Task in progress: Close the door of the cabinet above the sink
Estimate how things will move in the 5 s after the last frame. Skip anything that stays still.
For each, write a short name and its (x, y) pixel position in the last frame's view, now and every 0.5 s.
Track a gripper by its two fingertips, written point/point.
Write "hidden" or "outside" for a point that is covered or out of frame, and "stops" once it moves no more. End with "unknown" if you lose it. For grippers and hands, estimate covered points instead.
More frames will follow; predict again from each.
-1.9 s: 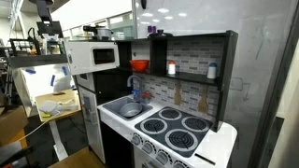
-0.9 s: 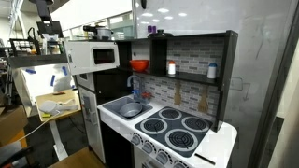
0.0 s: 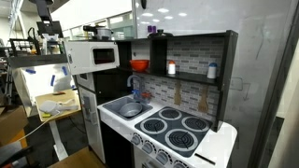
black robot gripper: (50, 32)/(49, 31) (50, 32)/(49, 31) (50, 32)/(49, 31) (50, 32)/(49, 31) (50, 31)/(49, 30) (53, 27)/(51, 27) (58, 22)/(56, 22) (62, 25)/(59, 26) (67, 31)/(64, 32) (71, 37)/(69, 38) (71, 42)/(68, 43)

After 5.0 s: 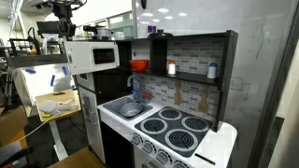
white toy microwave door: (93, 56) (93, 56) (94, 57) (96, 57) (100, 57) (106, 57) (109, 57) (113, 57) (117, 57) (121, 57) (124, 56)
black robot gripper: (71, 42)/(68, 43) (69, 46)/(67, 46) (71, 47)/(69, 48) (75, 47)/(73, 48) (82, 47)/(79, 48) (90, 46)/(87, 47) (98, 46)/(96, 47) (106, 46)/(104, 47) (111, 47)/(109, 48) (115, 48)/(113, 49) (118, 48)/(117, 49)

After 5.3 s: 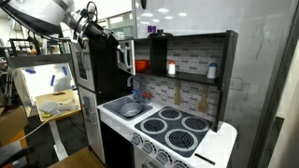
white toy microwave door: (126, 56) (129, 56) (132, 56) stops
black robot gripper: (121, 48)/(119, 49) (128, 51)/(127, 52) (132, 49)/(130, 50) (138, 50)/(136, 52) (139, 50)/(138, 52) (126, 54)/(125, 56) (112, 56)/(111, 57) (101, 55)/(100, 56) (93, 58)/(91, 58) (77, 58)/(75, 58) (66, 54)/(64, 54)

